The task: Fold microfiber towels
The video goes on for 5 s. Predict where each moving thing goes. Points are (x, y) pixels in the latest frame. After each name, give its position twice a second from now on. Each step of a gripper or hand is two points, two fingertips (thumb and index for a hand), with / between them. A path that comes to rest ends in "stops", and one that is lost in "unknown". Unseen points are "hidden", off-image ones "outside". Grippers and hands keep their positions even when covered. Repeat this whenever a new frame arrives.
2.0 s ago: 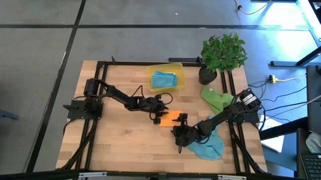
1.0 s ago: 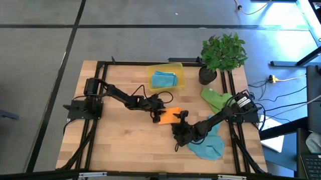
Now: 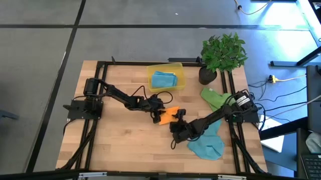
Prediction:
orange microfiber towel: (169, 115) (169, 116) (169, 117) (168, 118) (168, 119) (167, 119) (167, 119) (167, 113) (173, 97) (175, 86) (175, 78)
robot's left gripper: (164, 109)/(164, 112) (165, 109)/(165, 112) (164, 114)/(164, 120) (162, 122)/(161, 129) (161, 122)/(160, 130) (162, 118)/(161, 126) (162, 123)/(162, 124) (163, 117)/(163, 117) (166, 95)/(166, 95) (166, 66)/(166, 66) (166, 79)/(166, 79)
robot's right gripper: (173, 124)/(174, 116) (174, 121)/(174, 121) (174, 121)/(174, 121) (173, 124)/(173, 124) (171, 123)/(171, 123) (170, 124)/(170, 124) (170, 124)/(170, 124) (173, 124)/(174, 117) (180, 115)/(183, 108) (181, 113)/(184, 107) (183, 113)/(186, 107)

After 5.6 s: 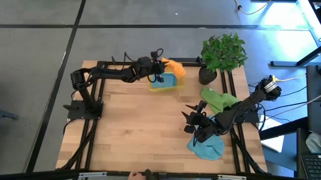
orange microfiber towel: (175, 67) (175, 67) (176, 66) (179, 68) (178, 70) (172, 76) (167, 79) stops
human hand: (132, 172)/(139, 174) (133, 169)/(141, 172) (134, 167)/(143, 170) (139, 166)/(148, 170) (140, 173)/(146, 174) outside outside outside outside outside outside
robot's left gripper: (169, 63)/(169, 63) (169, 64)/(169, 64) (172, 64)/(172, 64) (178, 67)/(178, 67) (173, 74)/(173, 74) (167, 78)/(167, 78) (161, 84)/(159, 86) (159, 75)/(158, 80) (163, 79)/(163, 84) (161, 80)/(161, 84) (160, 74)/(161, 80)

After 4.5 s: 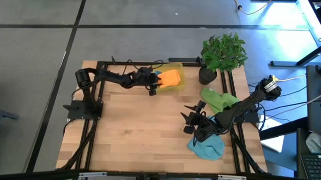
green microfiber towel: (218, 101) (218, 101) (218, 101) (218, 101) (218, 101) (217, 102) (207, 108) (193, 116) (183, 122) stops
robot's left gripper: (161, 80)/(161, 84) (160, 74)/(161, 80) (156, 104)/(156, 110) (155, 107)/(155, 113) (155, 106)/(155, 112) (155, 107)/(155, 113) (156, 108)/(155, 114) (158, 112)/(157, 118) (165, 107)/(165, 112) (168, 107)/(168, 113) (168, 109)/(168, 115)
robot's right gripper: (181, 113)/(184, 106) (185, 115)/(188, 108) (202, 118)/(204, 112) (209, 109)/(212, 105) (210, 105)/(214, 98) (212, 104)/(213, 103) (192, 109)/(192, 109) (186, 117)/(186, 117) (185, 120)/(185, 119) stops

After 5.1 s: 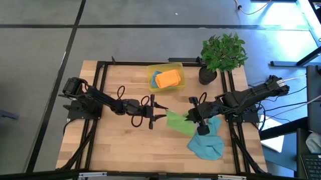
green microfiber towel: (182, 122) (181, 121) (169, 115) (163, 116) (166, 126) (165, 131) (164, 129) (164, 127) (164, 125) (164, 121) (165, 117)
robot's left gripper: (168, 109)/(168, 115) (168, 111)/(168, 111) (165, 101)/(165, 101) (165, 115)/(165, 115) (165, 120)/(165, 120) (163, 118)/(163, 118) (160, 113)/(160, 113) (160, 110)/(160, 110) (159, 108)/(159, 108) (153, 114)/(152, 116) (152, 102)/(151, 107)
robot's right gripper: (185, 120)/(185, 120) (184, 117)/(183, 116) (184, 110)/(185, 103) (178, 115)/(177, 107) (170, 124)/(167, 118) (179, 140)/(173, 134) (175, 141)/(170, 135) (176, 144)/(172, 140) (177, 146)/(176, 144) (180, 133)/(180, 133) (179, 118)/(179, 118)

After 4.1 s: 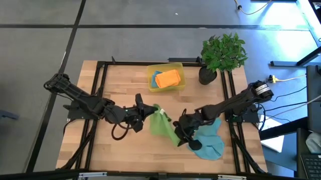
green microfiber towel: (164, 125) (164, 121) (165, 117) (166, 114) (166, 114) (166, 114) (166, 114) (166, 114) (166, 114) (166, 114) (165, 111)
robot's left gripper: (158, 109)/(158, 109) (153, 112)/(152, 115) (151, 101)/(151, 106) (149, 110)/(148, 115) (162, 101)/(161, 106) (169, 101)/(167, 108) (168, 103)/(167, 109) (167, 105)/(167, 105) (167, 104)/(166, 107) (170, 107)/(168, 112) (172, 111)/(171, 111)
robot's right gripper: (178, 146)/(177, 145) (180, 129)/(180, 129) (179, 112)/(179, 112) stops

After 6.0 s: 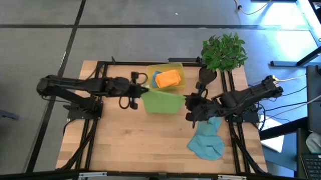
green microfiber towel: (162, 102) (160, 93) (161, 106) (160, 118) (160, 131) stops
robot's left gripper: (150, 90)/(150, 90) (142, 79)/(142, 79) (141, 110)/(141, 110) (139, 149)/(139, 149) (137, 150)/(137, 150) (141, 149)/(141, 149) (136, 149)/(136, 149) (134, 148)/(132, 152) (135, 152)/(134, 157) (134, 155)/(132, 160) (138, 161)/(136, 166)
robot's right gripper: (183, 96)/(183, 96) (183, 91)/(183, 91) (179, 118)/(179, 118) (179, 155)/(179, 155) (183, 157)/(183, 157) (184, 151)/(184, 151) (182, 149)/(182, 149) (181, 147)/(181, 147) stops

